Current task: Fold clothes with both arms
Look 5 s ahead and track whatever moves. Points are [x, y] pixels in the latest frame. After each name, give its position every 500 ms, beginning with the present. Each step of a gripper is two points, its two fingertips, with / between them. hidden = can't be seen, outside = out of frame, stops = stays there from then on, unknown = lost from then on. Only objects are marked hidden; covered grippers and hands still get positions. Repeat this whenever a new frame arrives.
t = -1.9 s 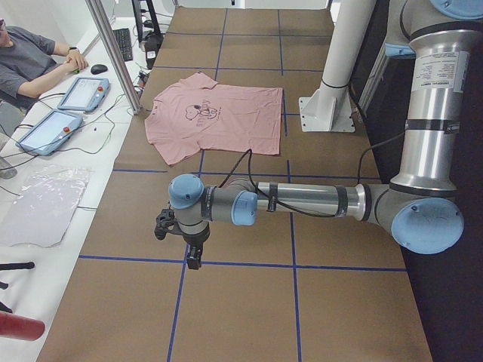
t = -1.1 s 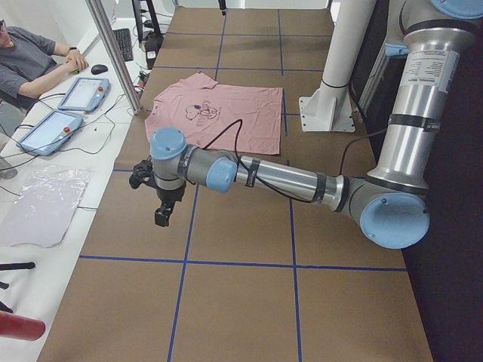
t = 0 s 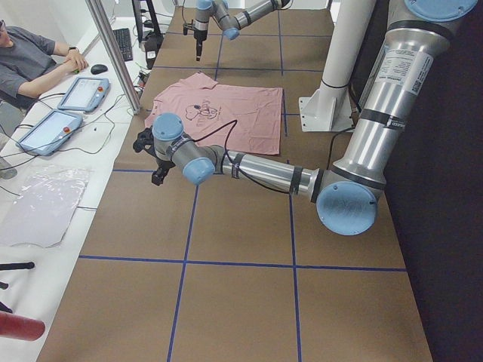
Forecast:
robot's left gripper: [161, 182]/[174, 163] [161, 181]/[173, 162] [161, 179]/[173, 160] [161, 180]/[174, 162] [161, 180]/[173, 161] [161, 180]/[173, 161] [161, 180]/[173, 161] [161, 180]/[173, 161] [161, 180]/[173, 161] [158, 169]/[169, 150] [168, 157]/[174, 141]
robot's right gripper: [199, 62]/[199, 55] [198, 73]/[198, 65] [198, 76]/[198, 67] [198, 76]/[198, 68] [198, 74]/[198, 72] [197, 73]/[197, 73] [195, 75]/[195, 75] [190, 89]/[190, 89] [186, 93]/[186, 93] [188, 95]/[189, 90] [202, 79]/[206, 70]

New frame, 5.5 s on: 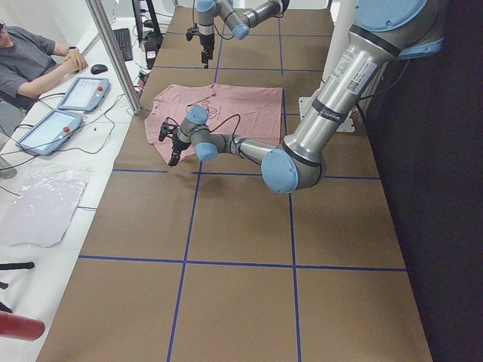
robot's left gripper: [171, 164]/[174, 149] [171, 169]/[174, 155] [171, 168]/[173, 158] [171, 163]/[172, 161] [170, 152]/[170, 152] [170, 125]/[170, 125] [171, 116]/[171, 116] [175, 115]/[175, 115] [180, 115]/[181, 103] [195, 124]/[197, 110] [208, 135]/[211, 121]
robot's right gripper: [207, 70]/[211, 61] [207, 69]/[211, 61] [207, 70]/[211, 61] [207, 69]/[211, 61] [207, 69]/[211, 61] [207, 70]/[211, 61] [208, 70]/[212, 61] [208, 70]/[212, 62] [209, 70]/[213, 63] [226, 69]/[228, 61] [253, 78]/[255, 70]

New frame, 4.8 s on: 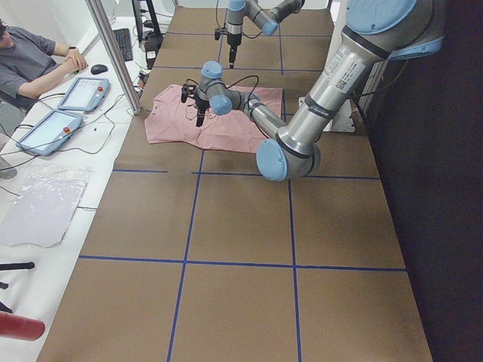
robot's left gripper: [204, 132]/[208, 118] [209, 136]/[213, 122] [210, 137]/[213, 122] [210, 137]/[213, 122] [210, 136]/[213, 121] [210, 136]/[213, 121] [210, 136]/[213, 121] [210, 136]/[213, 122] [211, 140]/[213, 126] [238, 149]/[236, 134] [261, 152]/[255, 137]
robot's right gripper: [242, 73]/[245, 65] [267, 85]/[269, 77] [276, 91]/[278, 82] [278, 92]/[279, 83] [279, 93]/[280, 84] [278, 94]/[280, 85] [279, 93]/[279, 87] [279, 91]/[279, 89] [279, 89]/[279, 89] [277, 86]/[277, 86] [276, 85]/[276, 85]

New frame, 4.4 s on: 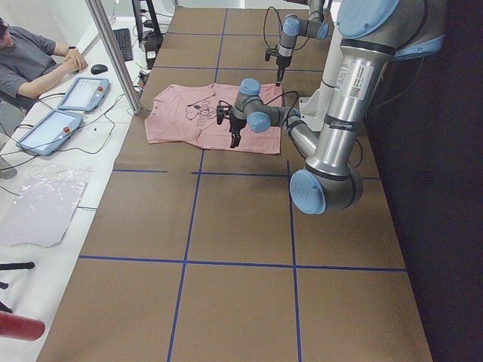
pink printed T-shirt: [214, 117] [214, 117] [214, 117] [214, 117] [214, 117] [214, 117] [214, 117] [214, 117] [215, 116] [215, 116] [224, 114]
robot's left gripper: [232, 148]/[231, 133] [257, 151]/[253, 136] [265, 154]/[259, 140] [266, 157]/[261, 143] [273, 157]/[268, 143] [276, 158]/[271, 144] [278, 157]/[273, 145] [277, 156]/[274, 147] [275, 151]/[275, 150] [276, 145]/[276, 145] [282, 134]/[282, 134]
robot's right gripper: [278, 86]/[278, 86] [277, 86]/[277, 85] [276, 85]/[276, 85] [276, 85]/[276, 85] [276, 85]/[276, 85] [276, 85]/[276, 85] [275, 84]/[275, 84] [275, 84]/[275, 84] [274, 84]/[274, 84] [274, 83]/[274, 83] [281, 73]/[281, 73]

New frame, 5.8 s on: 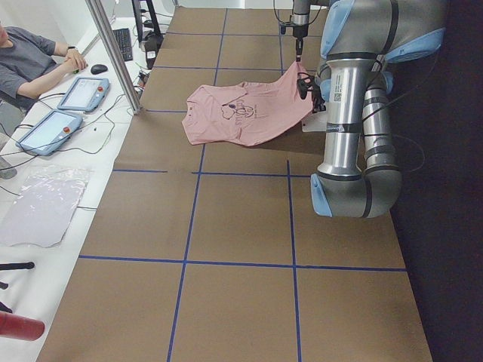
pink printed T-shirt: [244, 110] [235, 113] [227, 115] [223, 115] [220, 115] stops
robot's left gripper: [314, 112]/[313, 111] [282, 110]/[282, 110] [241, 117]/[241, 117] [205, 134]/[205, 133] [198, 141]/[198, 140] [197, 139]/[197, 139] [196, 136]/[197, 136] [196, 140]/[197, 130] [200, 136]/[202, 121] [202, 132]/[204, 117] [202, 131]/[204, 116]
robot's right gripper: [297, 62]/[297, 61] [265, 65]/[265, 65] [230, 68]/[230, 68] [206, 76]/[206, 76] [193, 76]/[193, 76] [191, 75]/[191, 75] [195, 80]/[195, 80] [195, 79]/[197, 76] [208, 71]/[211, 66] [232, 80]/[234, 72] [237, 86]/[239, 78]

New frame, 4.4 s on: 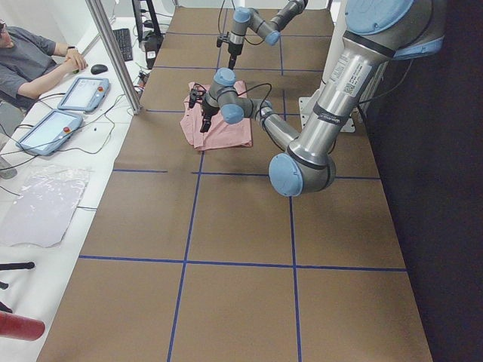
pink printed T-shirt: [217, 116] [217, 116] [217, 116] [217, 116] [217, 116] [220, 113] [227, 109] [249, 100] [254, 99] stops
robot's left gripper: [202, 132]/[204, 117] [202, 131]/[204, 116] [203, 131]/[204, 116] [203, 132]/[204, 116] [203, 133]/[204, 118] [203, 133]/[204, 118] [203, 133]/[204, 118] [203, 132]/[205, 117] [206, 130]/[208, 115] [234, 128]/[232, 114] [257, 130]/[252, 118]
robot's right gripper: [229, 76]/[231, 69] [237, 86]/[239, 77] [238, 87]/[240, 78] [238, 87]/[239, 80] [239, 85]/[239, 84] [239, 84]/[239, 83] [259, 78]/[259, 78] [288, 75]/[288, 75] [299, 80]/[298, 77] [279, 77]/[279, 72] [268, 72]/[269, 67]

